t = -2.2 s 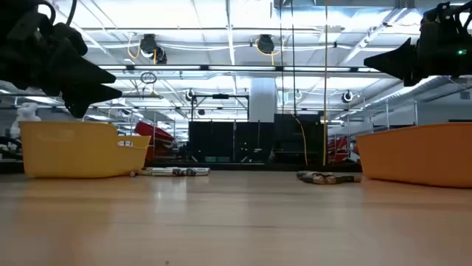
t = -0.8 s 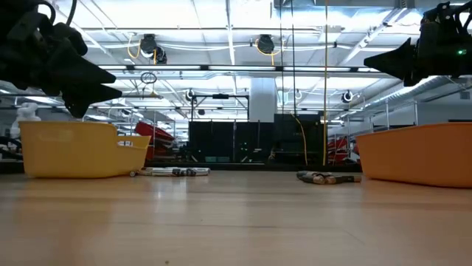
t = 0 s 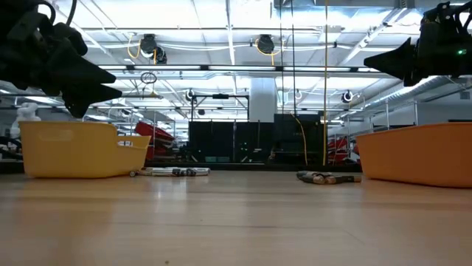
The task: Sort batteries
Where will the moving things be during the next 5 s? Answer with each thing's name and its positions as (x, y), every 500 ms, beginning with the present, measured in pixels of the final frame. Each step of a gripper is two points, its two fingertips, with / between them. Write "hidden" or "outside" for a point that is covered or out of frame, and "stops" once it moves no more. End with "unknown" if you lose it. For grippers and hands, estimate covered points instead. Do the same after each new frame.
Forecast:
robot's left gripper: (121, 94)/(114, 80) (92, 82)/(67, 62) (7, 54)/outside (29, 61)/outside (110, 47)/(91, 25) (128, 70)/(128, 57) (131, 53)/(130, 38) (142, 38)/(143, 23) (167, 28)/(167, 15) (181, 40)/(180, 29) (202, 49)/(201, 36)
robot's right gripper: (364, 61)/(364, 61) (362, 71)/(362, 71) (361, 68)/(361, 68) (361, 72)/(361, 72) (362, 70)/(362, 70) (360, 82)/(360, 82) (351, 58)/(351, 58) (312, 54)/(312, 54) (302, 66)/(302, 66) (305, 53)/(304, 55) (287, 23)/(287, 24)

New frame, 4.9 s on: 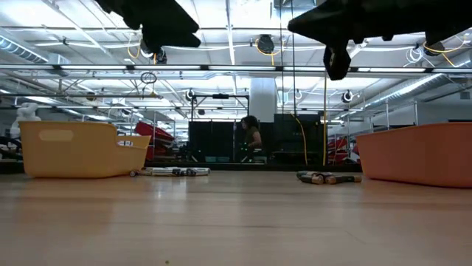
black and copper battery: (348, 179) (348, 179) (348, 179) (348, 179) (348, 179) (350, 179) (353, 179) (367, 145) (389, 95) hidden hidden
robot's left gripper: (201, 45)/(199, 31) (234, 23)/(230, 6) (228, 59)/(226, 42) (196, 102)/(193, 95) (198, 99)/(196, 97) (187, 108)/(181, 108) (191, 107)/(186, 110) (204, 104)/(203, 104) (212, 106)/(210, 101) (230, 95)/(230, 88) (232, 87)/(231, 81)
robot's right gripper: (287, 21)/(287, 23) (283, 6)/(283, 7) (295, 64)/(295, 65) (348, 111)/(335, 109) (352, 163)/(343, 160) (353, 184)/(344, 180) (352, 195)/(350, 194) (339, 141)/(338, 141) (418, 102)/(416, 101) (394, 97)/(392, 96) (334, 135)/(324, 130)

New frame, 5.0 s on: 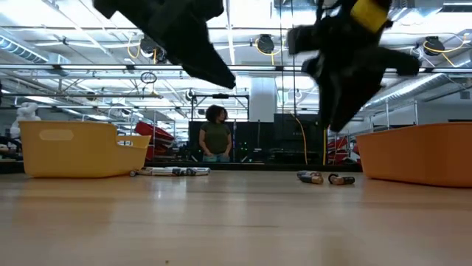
black and copper battery: (344, 180) (344, 180) (344, 180) (335, 159) (321, 124) (385, 90) hidden hidden hidden hidden hidden
black and copper battery: (311, 176) (311, 176) (311, 176) (308, 176) (302, 176) (296, 176) stops
black and copper battery: (304, 175) (304, 175) (304, 175) (299, 175) (291, 176) (284, 176) stops
robot's left gripper: (232, 87)/(231, 81) (218, 91)/(214, 83) (215, 91)/(212, 83) (215, 91)/(212, 83) (223, 92)/(222, 87) (227, 97)/(226, 92) (241, 83)/(243, 76) (246, 74)/(251, 65) (233, 69)/(241, 61) (232, 61)/(239, 47) (233, 60)/(240, 46)
robot's right gripper: (334, 135)/(324, 130) (355, 173)/(344, 168) (361, 184)/(348, 179) (349, 201)/(339, 197) (317, 151)/(317, 150) (394, 85)/(394, 85) (422, 122)/(418, 119) (353, 80)/(350, 78) (308, 142)/(308, 141) (329, 175)/(323, 170) (328, 174)/(324, 170)

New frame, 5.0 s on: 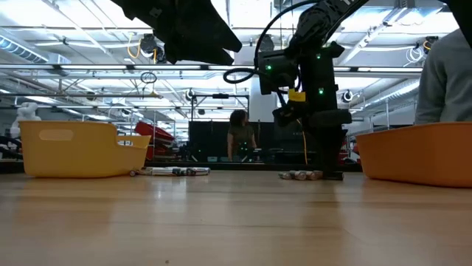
black and copper battery: (330, 176) (330, 176) (330, 176) (365, 104) hidden hidden hidden hidden hidden hidden hidden
robot's left gripper: (233, 60)/(240, 46) (232, 62)/(240, 50) (233, 67)/(238, 56) (239, 72)/(231, 61) (233, 94)/(228, 85) (233, 101)/(232, 93) (230, 96)/(231, 92) (217, 106)/(217, 98) (221, 99)/(222, 92) (216, 103)/(217, 97) (215, 104)/(215, 97)
robot's right gripper: (328, 174)/(324, 170) (326, 187)/(322, 183) (323, 187)/(323, 187) (340, 91)/(340, 91) (398, 115)/(400, 117) (342, 62)/(345, 66) (301, 109)/(304, 111) (296, 154)/(300, 153) (310, 171)/(314, 169) (306, 164)/(311, 162) (311, 188)/(315, 184)

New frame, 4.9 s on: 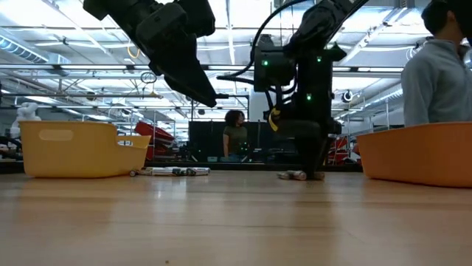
black and copper battery: (312, 176) (320, 173) (380, 115) hidden hidden hidden hidden hidden hidden hidden hidden
black and copper battery: (296, 176) (290, 176) (288, 176) (291, 176) (293, 176) (295, 176) (296, 176) (300, 172) (309, 164) (328, 137) hidden
black and copper battery: (284, 176) (277, 176) (275, 176) (274, 176) (274, 176) (274, 176) (274, 176) (273, 176) (269, 176) (264, 176) (263, 176)
robot's left gripper: (215, 104)/(215, 97) (214, 104)/(215, 97) (211, 111)/(210, 108) (204, 123)/(207, 120) (200, 130)/(205, 127) (202, 129)/(207, 127) (210, 121)/(216, 121) (210, 119)/(215, 121) (210, 119)/(215, 121) (210, 121)/(214, 122) (215, 120)/(214, 115)
robot's right gripper: (308, 182)/(313, 179) (317, 185)/(317, 185) (377, 102)/(377, 102) (414, 130)/(416, 132) (365, 96)/(368, 99) (302, 101)/(307, 102) (282, 136)/(289, 135) (283, 170)/(292, 166) (298, 192)/(300, 191) (320, 132)/(320, 132) (409, 109)/(410, 108)

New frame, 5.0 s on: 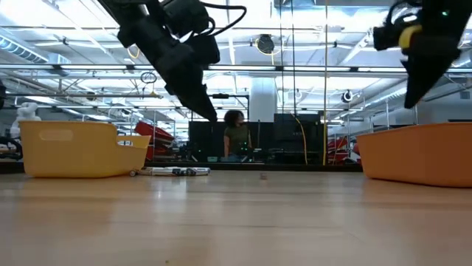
black and copper battery: (263, 176) (266, 176) (269, 176) (269, 176) (269, 176) (269, 176) (278, 167) (322, 125) (397, 101) hidden hidden
robot's left gripper: (215, 120)/(214, 115) (210, 121)/(213, 120) (195, 129)/(197, 131) (195, 128)/(196, 131) (194, 129)/(196, 131) (195, 129)/(196, 131) (196, 129)/(196, 131) (195, 129)/(196, 131) (197, 128)/(199, 129) (196, 130)/(199, 129) (183, 138)/(188, 137)
robot's right gripper: (409, 109)/(410, 108) (304, 67)/(311, 71) (250, 147)/(260, 146) (258, 168)/(271, 165) (259, 168)/(276, 169) (261, 186)/(279, 185) (277, 188)/(278, 188) (325, 110)/(325, 110) (413, 112)/(414, 111) (445, 150)/(446, 147) (378, 102)/(383, 101)

